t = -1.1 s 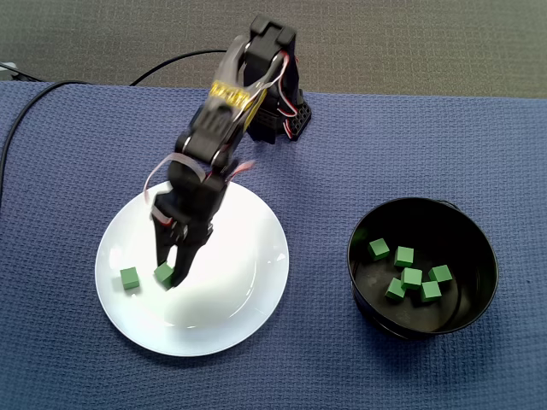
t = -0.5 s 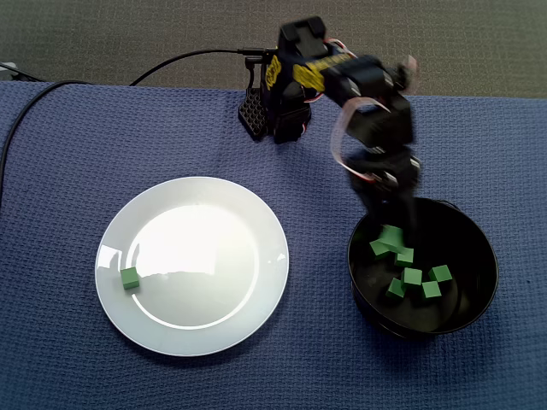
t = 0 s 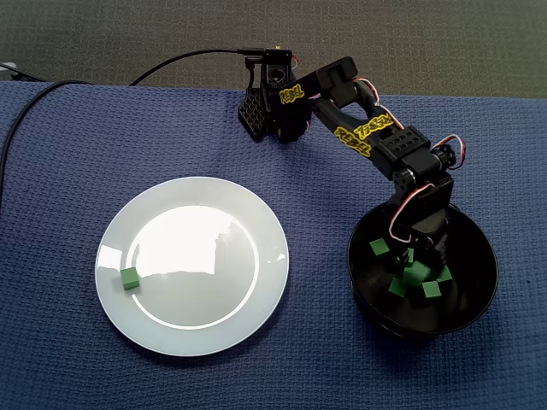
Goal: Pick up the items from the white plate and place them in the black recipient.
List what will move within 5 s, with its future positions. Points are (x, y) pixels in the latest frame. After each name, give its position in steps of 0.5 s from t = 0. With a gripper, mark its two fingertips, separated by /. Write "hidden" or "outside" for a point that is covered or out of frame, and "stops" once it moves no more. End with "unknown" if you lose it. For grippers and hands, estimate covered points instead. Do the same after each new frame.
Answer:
green cube: (416, 273) (438, 268) (438, 268) (438, 268) (438, 268) (438, 268) (438, 268) (438, 268) (437, 269) (432, 272) (428, 275)
green cube: (130, 278) (130, 278) (130, 278) (130, 278) (130, 278) (130, 278) (158, 271) (298, 235) (411, 211) (417, 235) (423, 253)
gripper: (407, 261)/(419, 269) (282, 252)/(300, 277) (113, 230)/(107, 257) (110, 249)/(108, 274) (120, 263)/(120, 287) (124, 268)/(125, 279) (114, 263)/(114, 265) (215, 220)/(217, 221) (423, 215)/(427, 214) (415, 265)/(418, 265) (404, 239)/(436, 240)

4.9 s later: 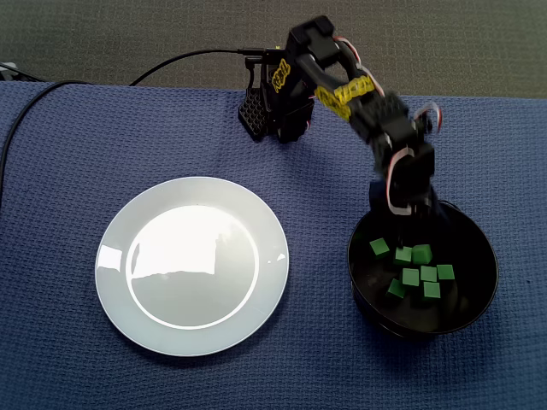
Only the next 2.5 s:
gripper: (403, 251)/(433, 254) (306, 211)/(342, 211) (274, 225)/(304, 228) (273, 211)/(291, 213) (276, 183)/(289, 184) (277, 181)/(290, 181)

